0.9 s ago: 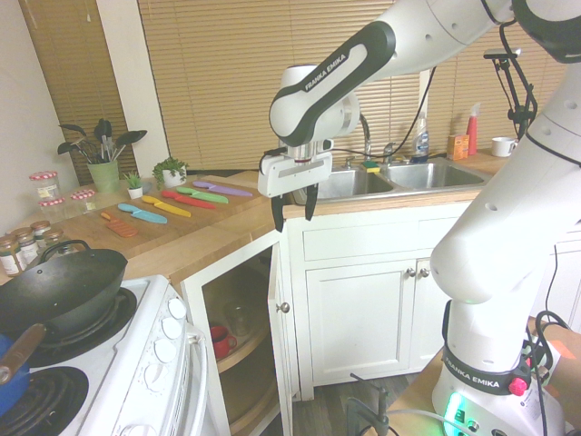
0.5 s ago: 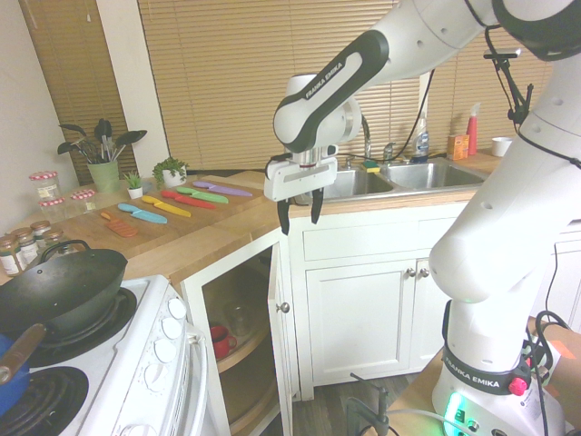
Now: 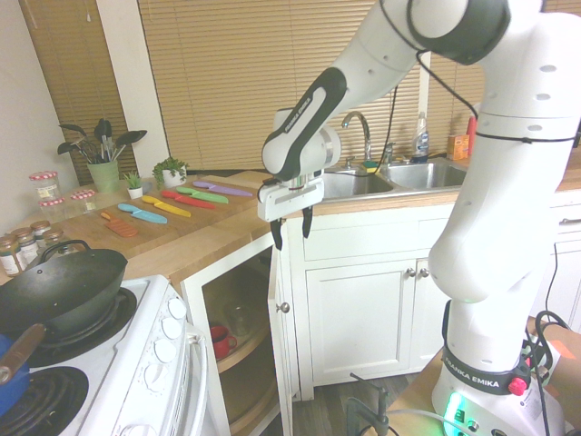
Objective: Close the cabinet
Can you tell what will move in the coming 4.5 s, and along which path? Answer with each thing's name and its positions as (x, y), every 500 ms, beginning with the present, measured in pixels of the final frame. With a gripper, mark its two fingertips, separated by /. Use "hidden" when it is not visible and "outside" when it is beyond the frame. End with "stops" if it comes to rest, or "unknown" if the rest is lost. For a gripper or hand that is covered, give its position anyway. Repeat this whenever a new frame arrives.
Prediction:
white cabinet door with metal knob: (281, 347) (281, 347) (281, 347) (281, 347) (281, 347) (281, 347) (281, 347) (274, 346) (263, 344) (252, 342)
robot gripper: (280, 250)/(306, 238) (282, 264)/(307, 252) (283, 281)/(307, 268) (283, 291)/(305, 278) (284, 291)/(302, 279) (286, 290)/(298, 281) (285, 288)/(291, 284) (275, 285)/(279, 282) (260, 281)/(263, 279) (244, 278)/(248, 275)

